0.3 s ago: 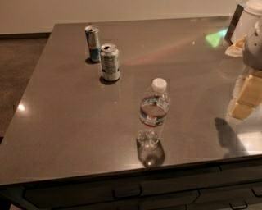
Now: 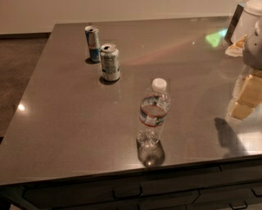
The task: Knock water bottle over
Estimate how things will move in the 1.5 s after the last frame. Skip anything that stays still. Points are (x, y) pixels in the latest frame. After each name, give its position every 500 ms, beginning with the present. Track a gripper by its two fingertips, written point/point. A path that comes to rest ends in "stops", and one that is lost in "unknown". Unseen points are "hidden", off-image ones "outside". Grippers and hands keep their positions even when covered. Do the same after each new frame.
robot gripper: (226, 52)/(232, 121) (209, 61)/(214, 127) (191, 70)/(195, 133) (179, 75)/(183, 138)

